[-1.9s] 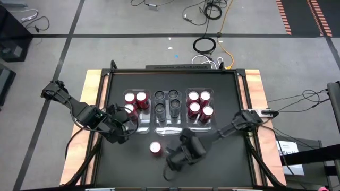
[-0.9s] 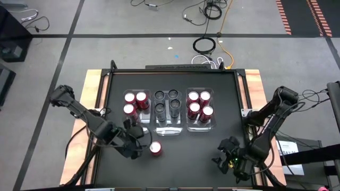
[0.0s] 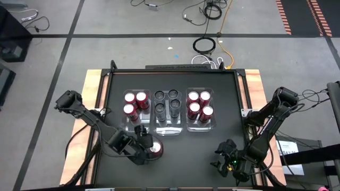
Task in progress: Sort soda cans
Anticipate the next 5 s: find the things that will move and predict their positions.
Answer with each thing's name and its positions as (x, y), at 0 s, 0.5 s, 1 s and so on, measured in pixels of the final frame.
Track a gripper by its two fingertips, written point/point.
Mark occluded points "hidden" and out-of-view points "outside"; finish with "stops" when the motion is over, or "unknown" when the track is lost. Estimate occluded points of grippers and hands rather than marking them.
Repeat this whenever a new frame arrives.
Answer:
red soda can: (156, 149) (157, 150) (157, 150) (157, 149) (156, 148) (157, 148) (157, 148) (157, 148) (156, 151) (149, 133) (144, 120)
robot's left gripper: (152, 136)/(154, 152) (157, 137)/(159, 152) (157, 137)/(160, 152) (157, 138)/(160, 154) (155, 138)/(158, 153) (154, 140)/(157, 155) (156, 139)/(160, 154) (157, 141)/(160, 153) (157, 145)/(160, 157) (150, 125)/(153, 136) (141, 110)/(146, 120)
robot's right gripper: (211, 163)/(215, 153) (210, 163)/(215, 153) (211, 164)/(215, 153) (211, 163)/(215, 153) (211, 163)/(215, 152) (211, 163)/(215, 152) (211, 163)/(215, 152) (211, 163)/(215, 152) (211, 163)/(215, 152) (209, 160)/(213, 150) (204, 157)/(209, 148)

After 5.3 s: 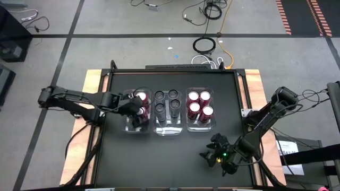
robot's left gripper: (141, 107)/(145, 117) (142, 103)/(146, 113) (141, 102)/(146, 111) (141, 103)/(147, 113) (143, 100)/(149, 110) (133, 97)/(139, 109) (141, 110)/(141, 124) (136, 109)/(136, 121) (133, 107)/(133, 119) stops

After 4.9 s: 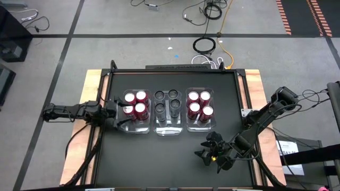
robot's right gripper: (195, 152)/(201, 145) (195, 153)/(201, 145) (195, 153)/(201, 145) (197, 152)/(202, 140) (200, 126)/(208, 115) (198, 110)/(208, 102) (181, 98)/(191, 91) (171, 110)/(169, 98) (195, 103)/(195, 92) (208, 115)/(205, 104) (211, 114)/(209, 104)

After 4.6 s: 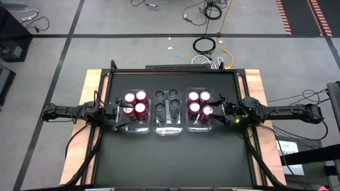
robot's right gripper: (208, 114)/(206, 104) (212, 114)/(210, 104) (213, 113)/(212, 103) (213, 117)/(211, 107) (215, 118)/(213, 108) (215, 121)/(213, 109) stops

